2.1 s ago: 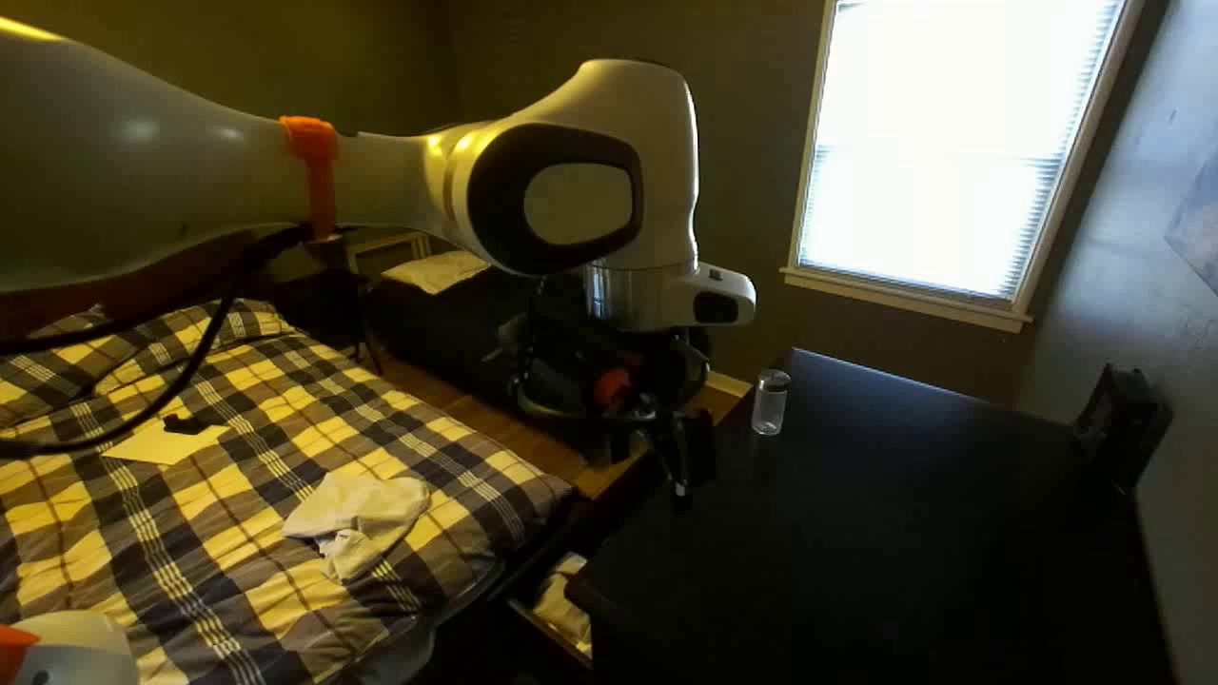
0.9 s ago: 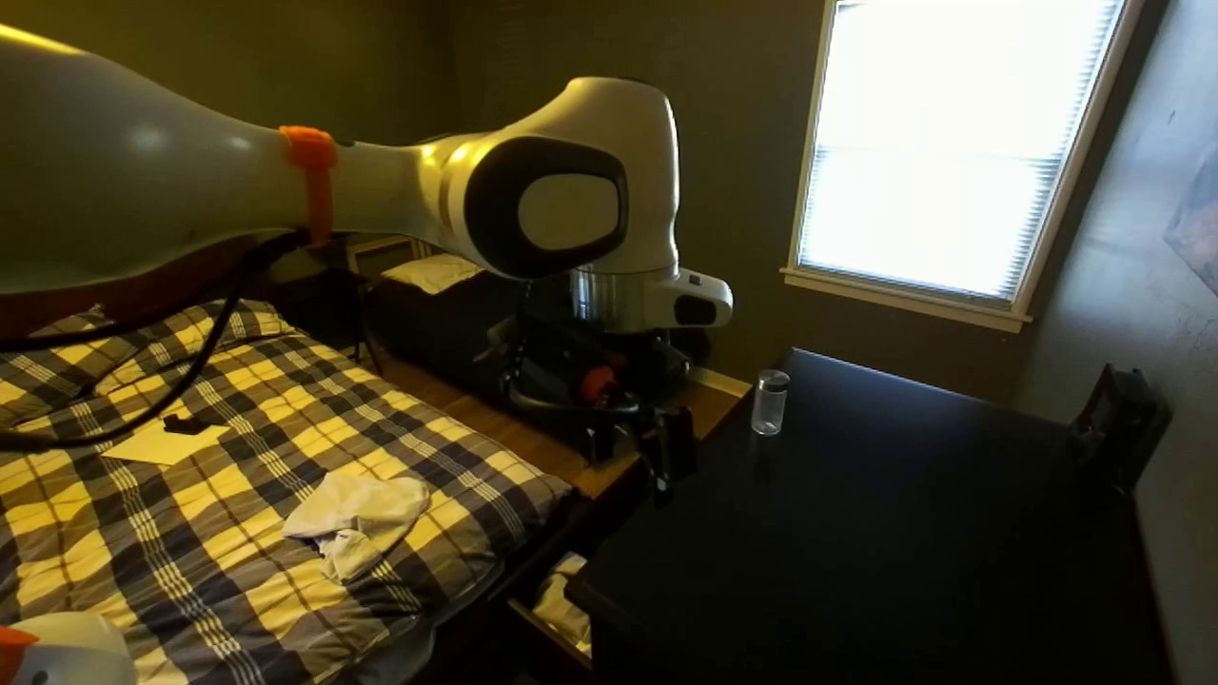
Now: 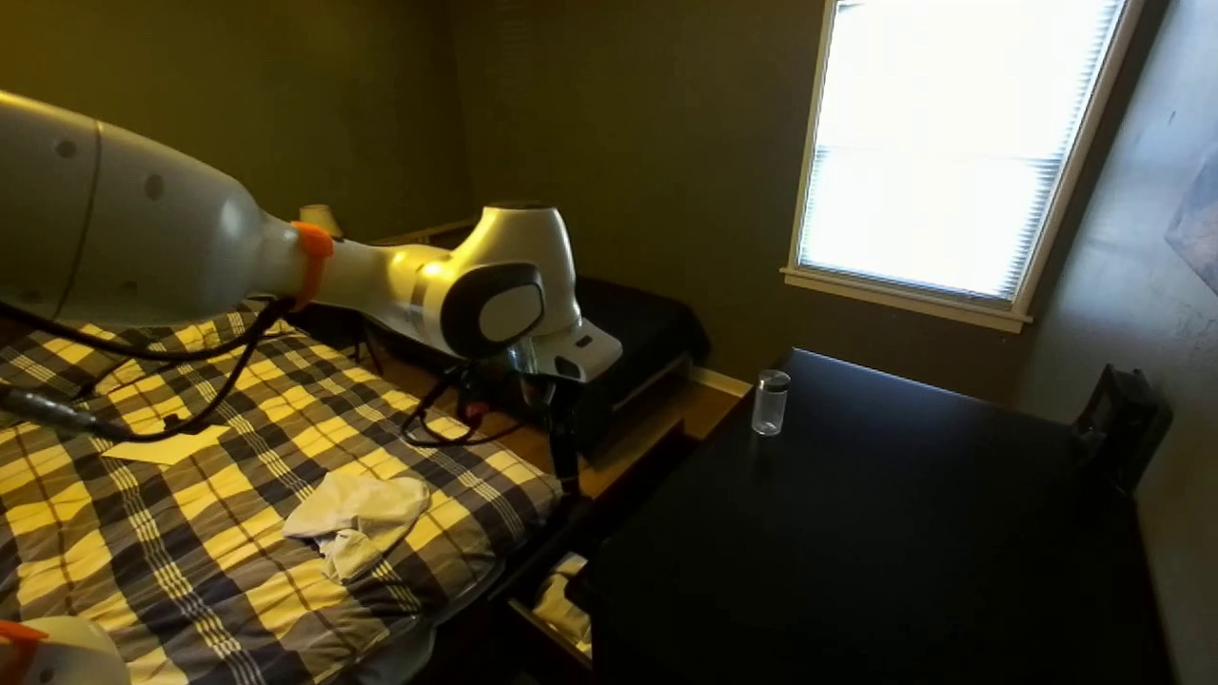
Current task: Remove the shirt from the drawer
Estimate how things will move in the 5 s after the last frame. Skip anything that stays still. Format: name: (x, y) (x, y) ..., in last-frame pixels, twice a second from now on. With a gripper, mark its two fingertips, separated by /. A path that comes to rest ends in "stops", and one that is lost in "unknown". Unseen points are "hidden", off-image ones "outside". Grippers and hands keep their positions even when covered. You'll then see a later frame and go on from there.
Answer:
gripper: (574, 489)/(568, 446) (577, 540)/(584, 496) (578, 561)/(586, 518) (584, 558)/(592, 514) (586, 571)/(599, 530) (594, 582)/(609, 544) (594, 583)/(608, 549) (593, 580)/(605, 552) (595, 574)/(603, 556) stops

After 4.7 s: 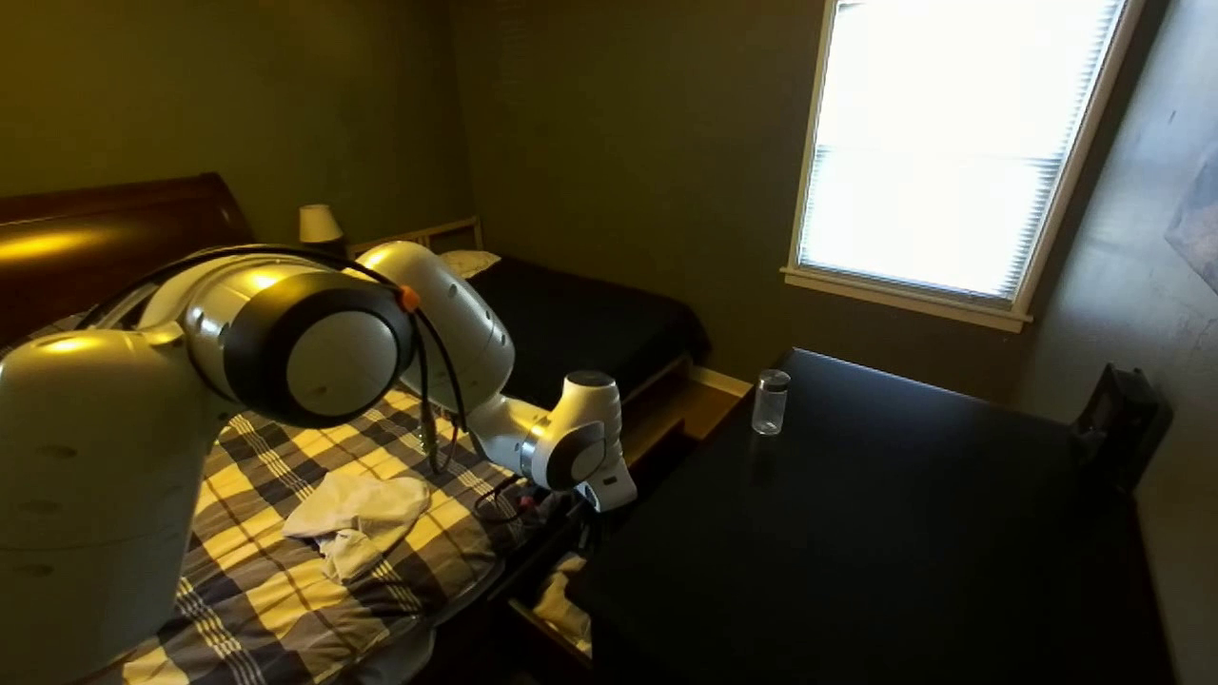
light gray shirt: (569, 594) (572, 589) (575, 584) (575, 555) (576, 526) (574, 498) (560, 476) (545, 454) (514, 426) (434, 374) (426, 362)
gripper: (596, 566)/(600, 556) (596, 556)/(596, 555) (596, 541)/(596, 541) (583, 483)/(584, 482) (563, 428)/(563, 428) (543, 349)/(544, 349) (545, 334)/(546, 333) (523, 307)/(523, 306) (451, 239)/(451, 239) (415, 194)/(415, 194) (418, 230)/(418, 230)

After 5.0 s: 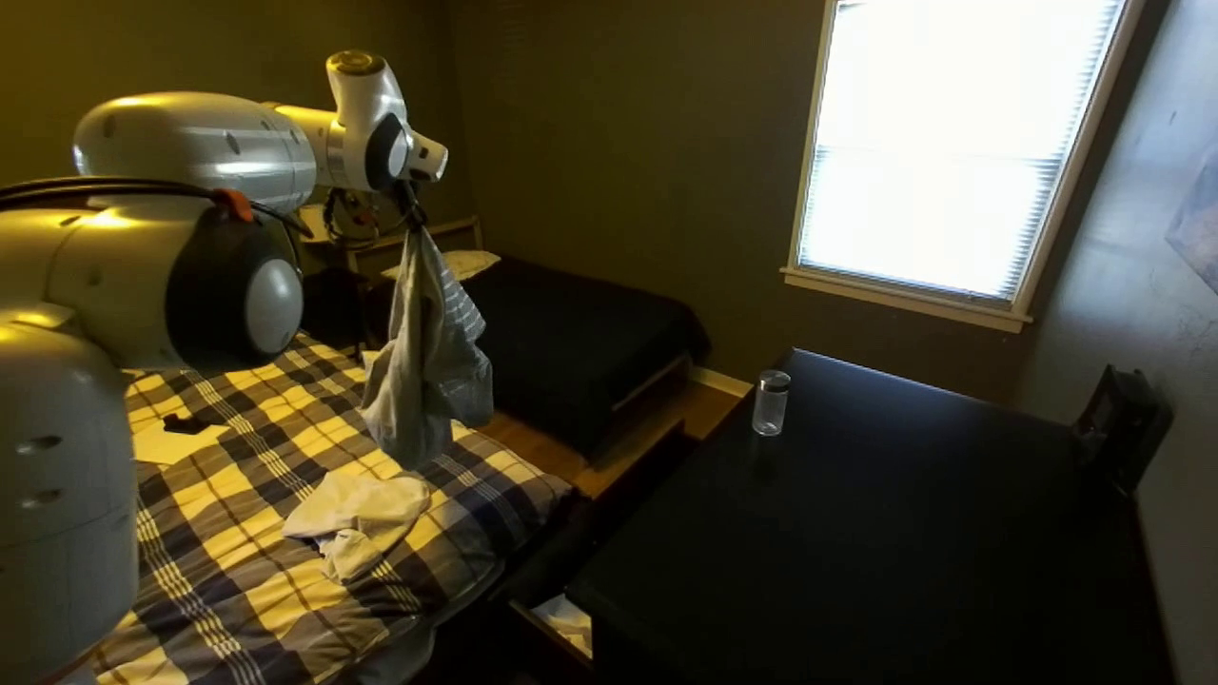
light gray shirt: (426, 362) (444, 422) (430, 457) (417, 484) (412, 503) (409, 523) (408, 531) stops
gripper: (418, 230)/(418, 230) (406, 294)/(406, 294) (383, 348)/(382, 348) (379, 358)/(379, 358) (383, 390)/(382, 390) (375, 448)/(374, 448) (375, 473)/(375, 473) (375, 494)/(375, 494) (380, 486)/(361, 488) (372, 461)/(331, 461) (358, 434)/(312, 432)

